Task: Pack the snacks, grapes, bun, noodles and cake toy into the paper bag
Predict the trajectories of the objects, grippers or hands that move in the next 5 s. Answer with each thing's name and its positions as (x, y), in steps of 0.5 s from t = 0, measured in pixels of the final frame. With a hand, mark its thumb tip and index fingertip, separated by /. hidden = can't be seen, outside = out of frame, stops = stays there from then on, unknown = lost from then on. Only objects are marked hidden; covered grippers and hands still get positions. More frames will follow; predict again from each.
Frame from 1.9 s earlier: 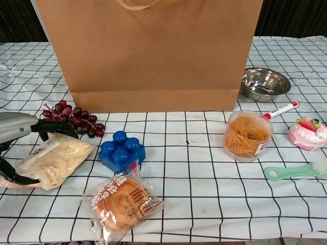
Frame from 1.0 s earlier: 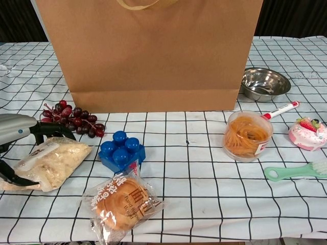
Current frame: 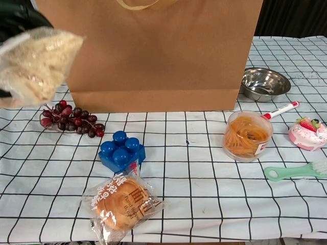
bunch of red grapes: (72, 120) (72, 120) (72, 120) (72, 120) (72, 120) (72, 120) (72, 120) (71, 120) (68, 123) (67, 126) (67, 128)
left robot hand: (11, 95)/(53, 29) outside outside outside outside outside (10, 119)/(33, 74) (49, 134)/(70, 96) (49, 140)/(70, 106) (52, 145)/(75, 111) (62, 145)/(84, 112)

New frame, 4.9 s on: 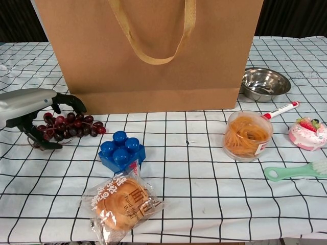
bunch of red grapes: (67, 128) (65, 130) (65, 130) (63, 130) (60, 129) (54, 119) (50, 98) (53, 38) hidden hidden hidden
left robot hand: (62, 146)/(85, 112) (61, 141)/(81, 112) (61, 140)/(81, 114) (59, 140)/(78, 117) (55, 137)/(71, 117) (45, 127)/(63, 106) (37, 109)/(57, 82) outside outside outside outside

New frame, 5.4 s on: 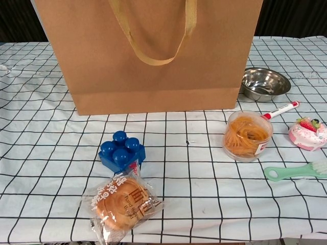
bun in clear wrapper: (122, 204) (122, 204) (122, 204) (122, 204) (122, 204) (122, 204) (125, 207) (132, 206) (138, 191) (129, 51) hidden
left robot hand: outside outside outside (13, 181)/(73, 116) (70, 207)/(142, 142) (85, 219)/(160, 162) (93, 223)/(166, 169) (104, 219)/(166, 174) (114, 199)/(161, 168) (106, 67)/(153, 32) outside

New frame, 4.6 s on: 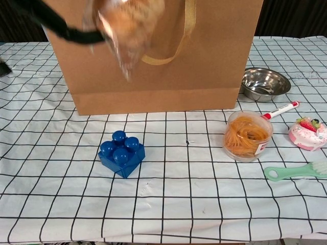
clear jar of orange noodles: (247, 136) (247, 136) (247, 136) (247, 136) (247, 136) (247, 136) (247, 136) (247, 136) (247, 136) (245, 135) (272, 101)
right robot hand: outside outside outside outside outside outside (326, 122)/(297, 67) (288, 142)/(245, 86) (259, 147)/(217, 97) (247, 146)/(223, 117) (279, 111)/(252, 77)

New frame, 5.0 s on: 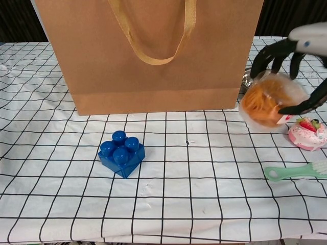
pink strawberry cake toy: (308, 134) (308, 134) (308, 134) (308, 134) (308, 134) (308, 134) (308, 134) (308, 134) (308, 134) (307, 133) (308, 119)
right robot hand: (279, 111)/(252, 77) outside outside outside outside outside outside outside (324, 136)/(300, 86) (317, 146)/(291, 106) (312, 134)/(292, 106)

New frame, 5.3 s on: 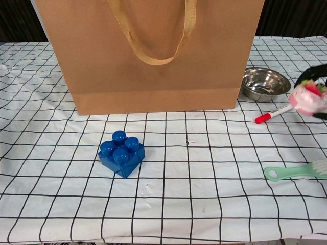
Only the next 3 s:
robot's right hand: (315, 98) outside outside outside outside outside outside

